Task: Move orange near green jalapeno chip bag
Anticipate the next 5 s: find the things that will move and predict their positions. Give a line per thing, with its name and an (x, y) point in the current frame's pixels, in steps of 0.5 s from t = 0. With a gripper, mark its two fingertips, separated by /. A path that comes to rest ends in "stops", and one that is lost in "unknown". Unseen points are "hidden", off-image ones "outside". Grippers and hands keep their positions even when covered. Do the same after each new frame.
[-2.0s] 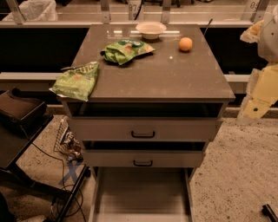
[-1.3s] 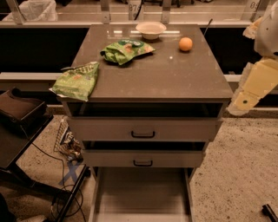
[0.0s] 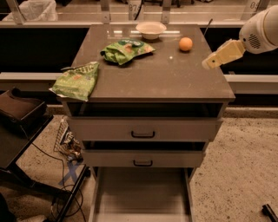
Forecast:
robot gripper: (204, 65)/(244, 29) (203, 65)/(243, 30) (193, 61)/(234, 28) (183, 57)/(223, 25) (176, 57)/(213, 26) (175, 55)/(212, 25) (174, 51)/(211, 25) (172, 46)/(208, 25) (171, 46)/(204, 27) (175, 46)/(197, 35) (178, 45)/(192, 40)

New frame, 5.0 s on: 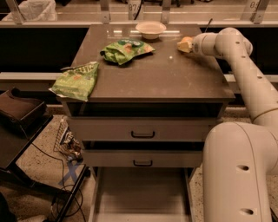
orange: (187, 43) (186, 43) (183, 40) (181, 33) (184, 30) (181, 47) (169, 66) (151, 65) (139, 66) (133, 69) (128, 73)
robot gripper: (178, 45)/(192, 40) (177, 45)/(190, 40) (174, 42)/(187, 37) (172, 36)/(185, 29) (175, 34)/(188, 25) (171, 51)/(185, 41) (160, 71)/(172, 59) (142, 70)/(153, 58) (132, 72)/(142, 59) (125, 76)/(135, 63) (120, 79)/(129, 66)

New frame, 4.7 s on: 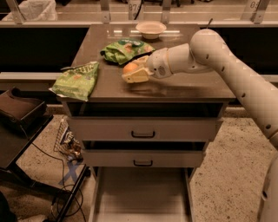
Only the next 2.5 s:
orange: (131, 71) (126, 74) (123, 75) (122, 77) (120, 77) (119, 78)
robot gripper: (123, 77)/(132, 64) (119, 80)/(127, 67) (117, 82)/(125, 69) (115, 83)/(123, 70) (113, 84)/(122, 70) (113, 85)/(121, 71)

